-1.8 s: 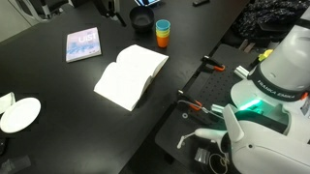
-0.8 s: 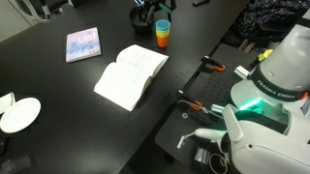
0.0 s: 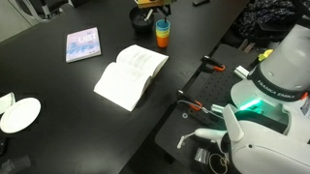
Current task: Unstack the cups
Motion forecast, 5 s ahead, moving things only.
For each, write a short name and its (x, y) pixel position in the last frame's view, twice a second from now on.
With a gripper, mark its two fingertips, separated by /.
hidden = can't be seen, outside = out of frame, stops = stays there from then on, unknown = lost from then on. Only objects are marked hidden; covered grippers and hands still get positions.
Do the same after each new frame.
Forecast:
blue cup: (163, 29) (163, 29) (163, 29) (164, 28) (164, 24) (171, 5) (171, 9) (170, 15) (169, 21) (168, 23) (168, 25)
gripper: (165, 22)/(149, 24) (162, 25)/(148, 27) (158, 25)/(153, 26) (158, 25)/(157, 25) (158, 21)/(157, 21) outside outside (169, 8)/(168, 8) (164, 18)/(164, 18) (165, 22)/(161, 22) (165, 13)/(154, 12)

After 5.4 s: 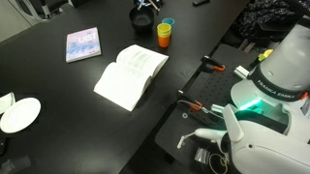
yellow cup: (164, 32) (164, 32) (164, 32) (164, 32) (164, 32) (165, 31) (165, 30) (164, 26) (164, 22) (170, 14) (179, 16)
yellow cup: (164, 35) (164, 35) (164, 35) (164, 35) (164, 35) (165, 35) (165, 33) (164, 30) (164, 26) (169, 20) (178, 21)
gripper: (157, 15)/(143, 14) (161, 26)/(146, 27) (165, 28)/(150, 28) (168, 27)/(154, 27) (166, 28)/(153, 28) (162, 28)/(157, 28) (159, 29)/(158, 29) (158, 24)/(157, 24) (158, 21)/(157, 21) (163, 9)/(161, 10) (173, 14)/(172, 14)

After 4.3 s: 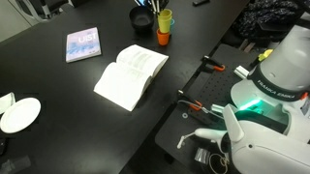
yellow cup: (165, 19) (175, 10) (183, 22) (182, 30) (181, 36) (179, 37) (179, 37) (179, 37) (179, 37) (180, 37) (181, 35)
yellow cup: (165, 24) (174, 16) (182, 27) (181, 35) (180, 40) stops
gripper: (159, 17)/(158, 17) (168, 9)/(167, 9) (176, 20)/(175, 20) (176, 28)/(175, 28) (175, 34)/(174, 33) (175, 34)/(170, 33) (180, 32)/(167, 29) (180, 31)/(167, 29) (181, 32)/(169, 30) (178, 33)/(173, 32) (176, 30)/(175, 30)

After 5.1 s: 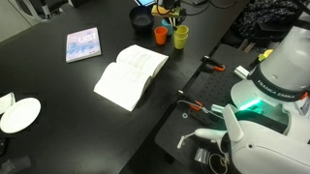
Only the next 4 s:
yellow cup: (182, 34) (184, 23) (190, 12) (188, 16) (186, 20) (184, 24) (183, 27) stops
gripper: (176, 30)/(175, 30) (179, 18)/(178, 18) (185, 6)/(184, 6) (187, 10)/(186, 10) (183, 14)/(183, 14) (181, 19)/(179, 19) (183, 20)/(174, 18) (179, 12)/(165, 11) (171, 8)/(155, 10)

